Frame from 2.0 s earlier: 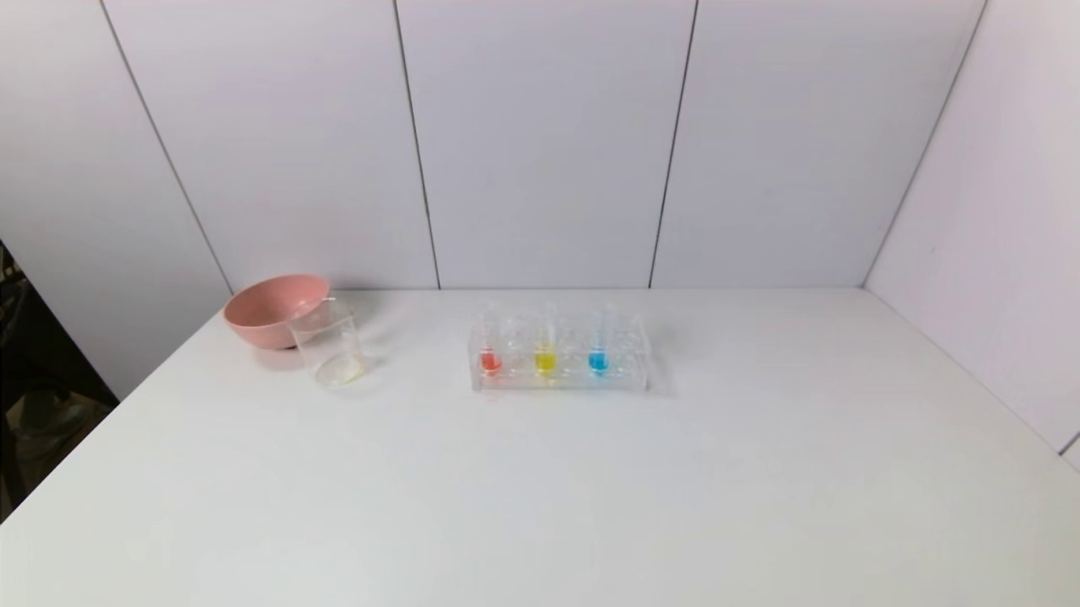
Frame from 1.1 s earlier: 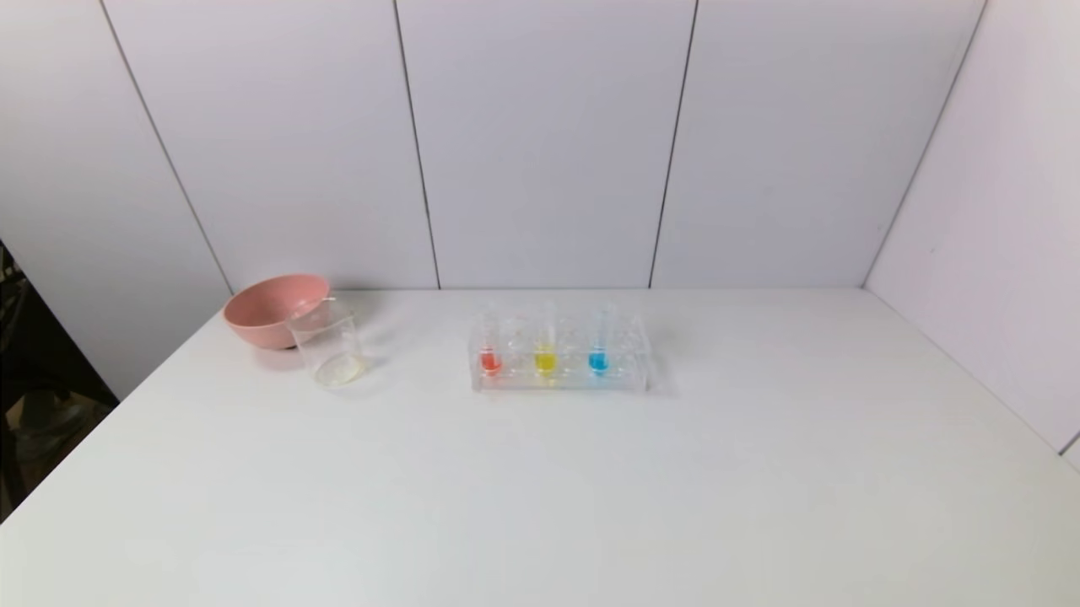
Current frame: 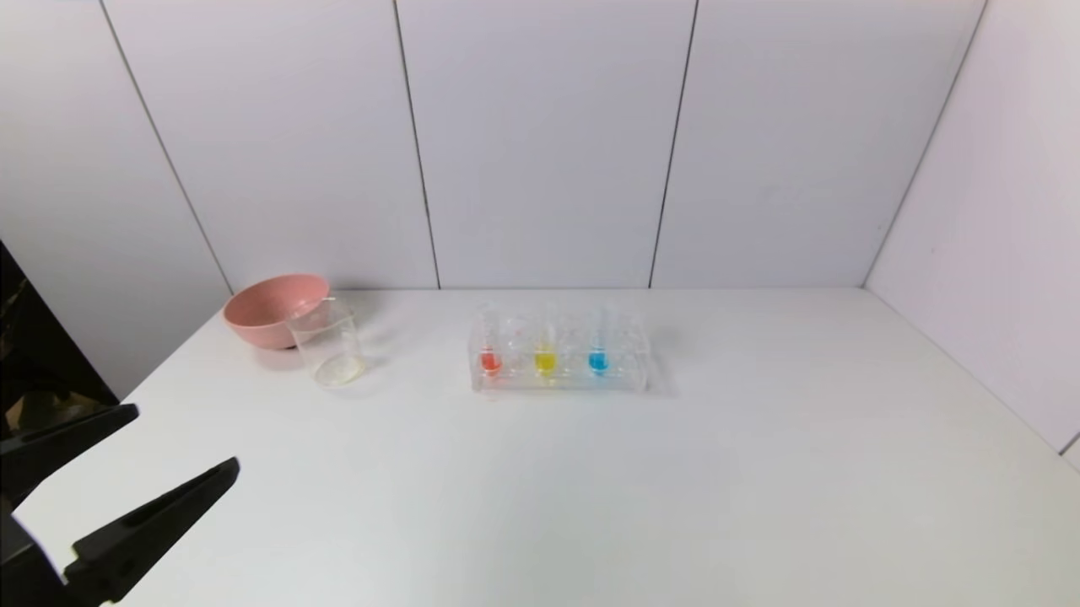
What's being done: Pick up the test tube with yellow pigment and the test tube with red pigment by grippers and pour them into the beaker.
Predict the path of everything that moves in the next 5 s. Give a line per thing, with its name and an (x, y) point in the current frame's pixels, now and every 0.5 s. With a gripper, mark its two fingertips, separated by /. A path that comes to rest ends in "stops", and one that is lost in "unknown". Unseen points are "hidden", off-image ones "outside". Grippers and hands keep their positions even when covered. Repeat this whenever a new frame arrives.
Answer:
test tube with red pigment: (489, 342) (489, 342) (489, 342) hidden hidden (489, 342) (489, 342) (491, 333) (487, 292) (451, 291) (315, 306)
robot's left gripper: (126, 423)/(218, 467) (313, 336)/(399, 362) (391, 335)/(480, 344) (432, 338)/(511, 341) (438, 319)/(512, 322) (445, 318)/(515, 321) (469, 317)/(499, 318) (478, 313)/(494, 313) (478, 267)/(495, 268) (461, 264)/(479, 266) (300, 270)/(317, 273)

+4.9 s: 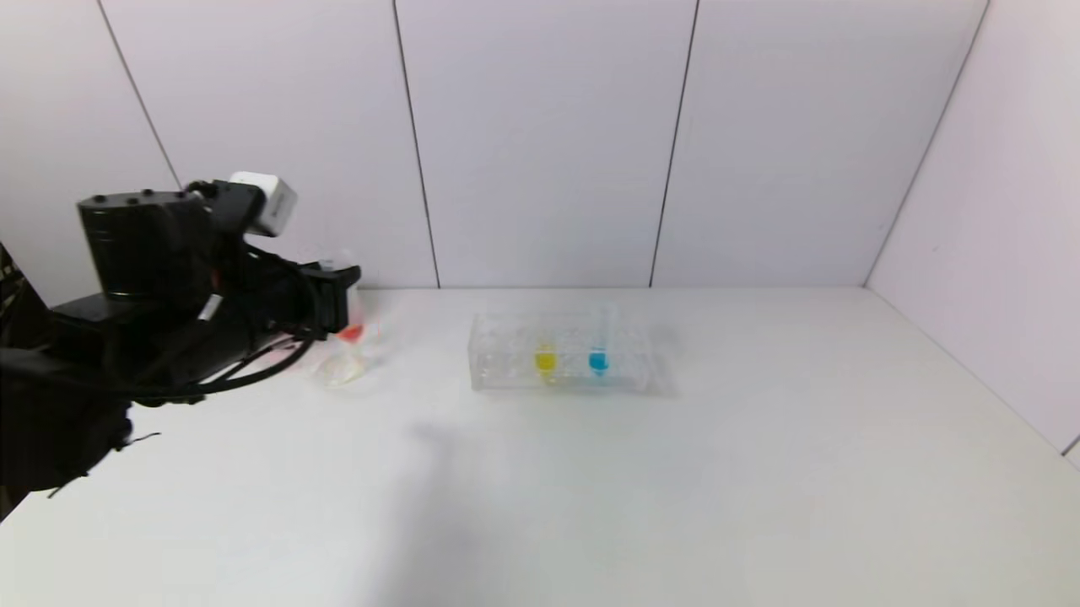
test tube with red pigment: (346, 297) (230, 330) (230, 319) (239, 308) (255, 307) (256, 313) (252, 311) (251, 308) stops
robot's left gripper: (347, 267)/(365, 270) (222, 296)/(237, 302) (219, 286)/(232, 294) (250, 281)/(260, 290) (270, 281)/(277, 292) (283, 293)/(288, 306) (269, 290)/(273, 304) (273, 290)/(276, 305) (269, 291)/(271, 307) (271, 293)/(271, 310) (276, 287)/(279, 303)

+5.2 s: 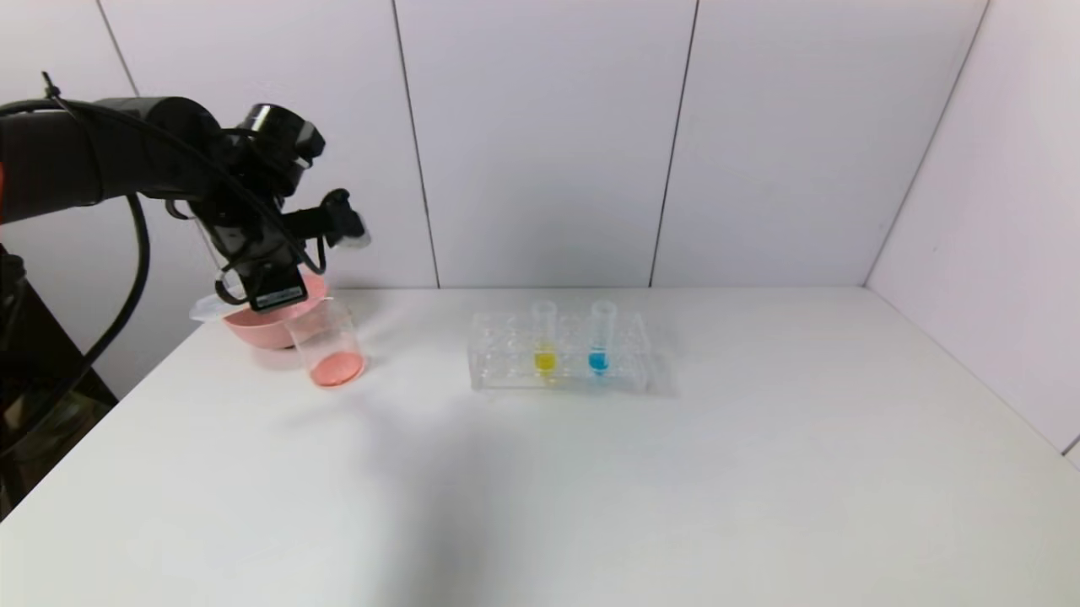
test tube with red pigment: (248, 297) (266, 267) (252, 265) (248, 273) (270, 283) (273, 304) (275, 315) stops
robot's left gripper: (272, 273)/(279, 287) (266, 231)/(283, 237) (211, 209)/(232, 209) (221, 228)/(239, 226) (245, 249)/(262, 247) (231, 253)/(276, 246) (200, 239)/(278, 229) (230, 268)/(307, 271) (356, 329)/(436, 356) (434, 362)/(526, 378) (496, 344)/(579, 350)

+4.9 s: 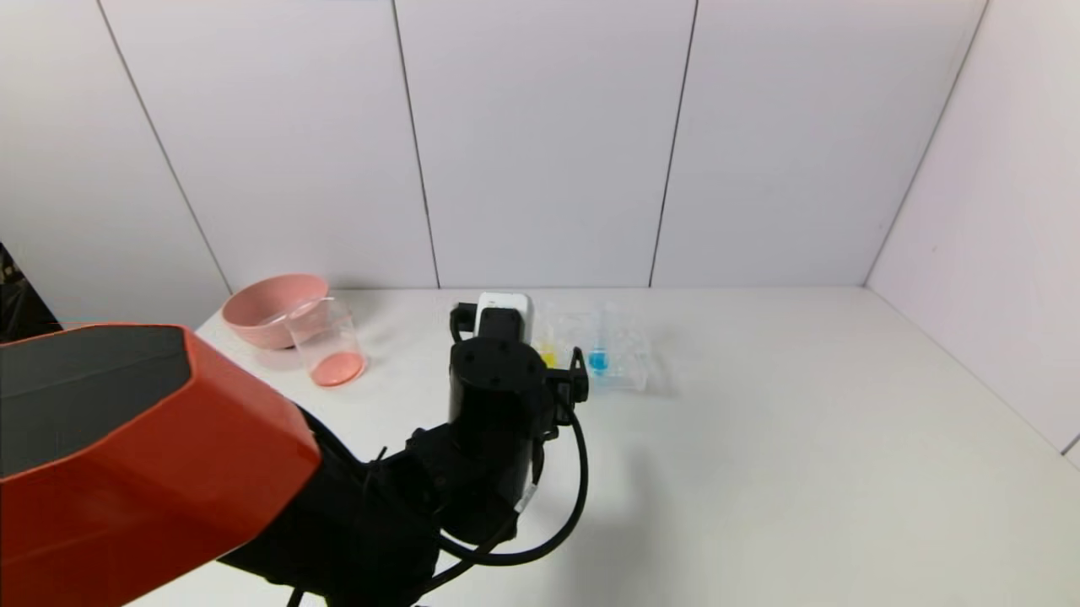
test tube with yellow pigment: (545, 341) hidden hidden hidden hidden hidden hidden hidden (301, 314) (229, 318) (245, 320)
robot's left gripper: (489, 346)/(573, 351) (512, 332)/(588, 336) (507, 310)/(578, 312) (515, 307)/(567, 307) (534, 307)/(550, 307) (540, 253)/(557, 255) (535, 241)/(553, 243) (427, 253)/(444, 258) (268, 281)/(284, 287) (238, 282)/(252, 291) (267, 290)/(278, 300)

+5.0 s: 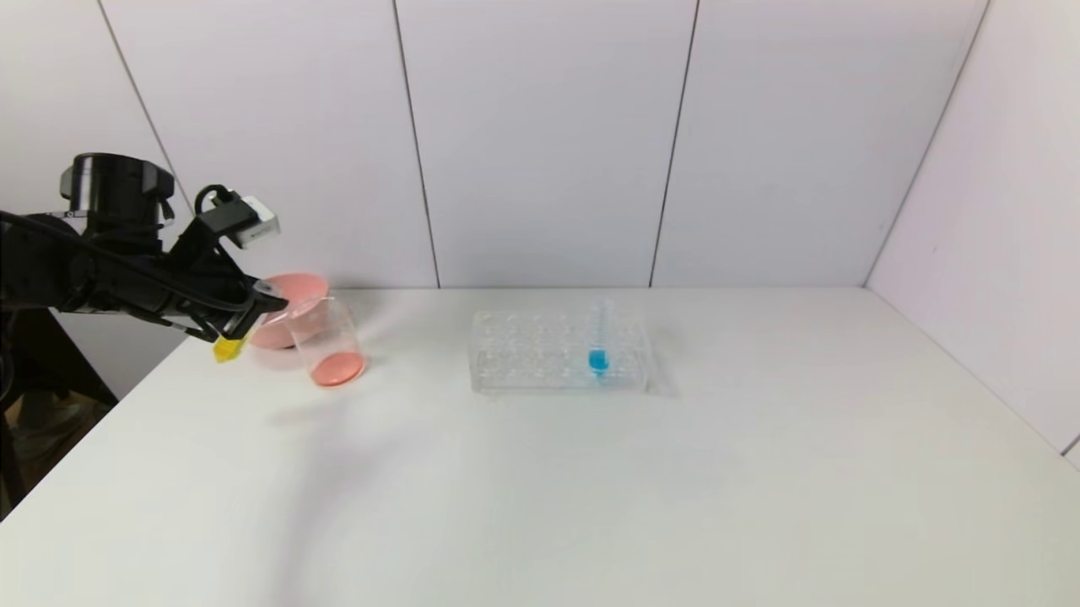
test tube with yellow pigment: (245, 320) (246, 316) (225, 310) (222, 304) (231, 303) (242, 305) (241, 307) (240, 309) (238, 310) (261, 317) (253, 316)
robot's left gripper: (267, 290)/(278, 300) (276, 284)/(285, 297) (260, 283)/(267, 297) (258, 281)/(264, 296) (269, 280)/(274, 294) (272, 290)/(275, 305) (273, 298)/(275, 314) (288, 301)/(291, 317) (267, 279)/(280, 292) (258, 280)/(279, 284) (230, 261)/(252, 258)

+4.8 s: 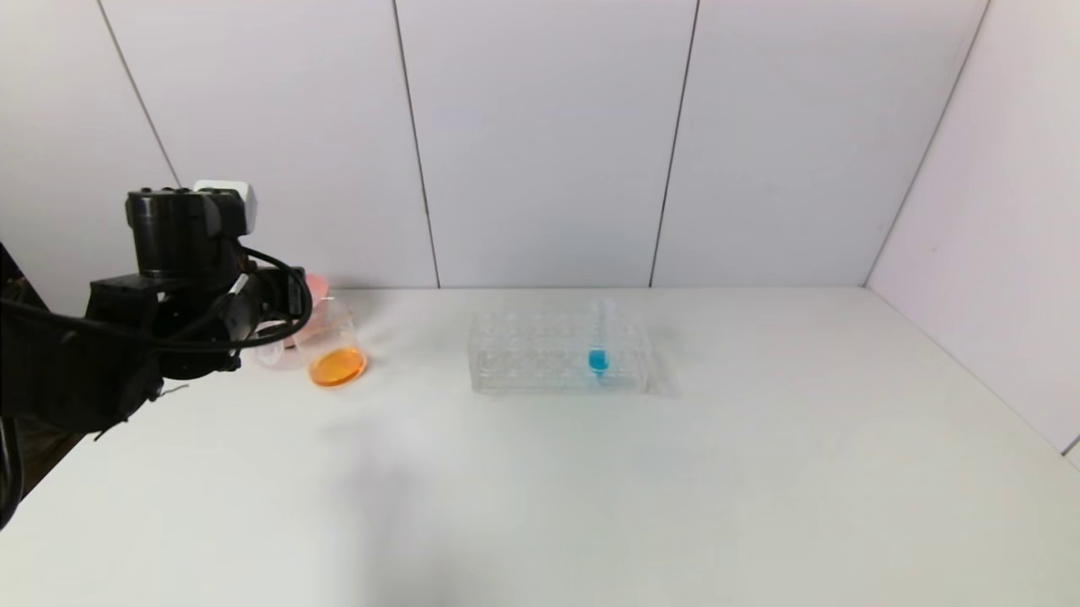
test tube with yellow pigment: (275, 320) (220, 309) (232, 297) (257, 289) (268, 303) stops
robot's left gripper: (251, 276)/(273, 275) (200, 267)/(223, 264) (211, 256)/(231, 252) (238, 244)/(255, 240) (224, 247)/(274, 237) (187, 217)/(270, 203) (161, 198)/(256, 197) outside/(101, 242) outside outside outside

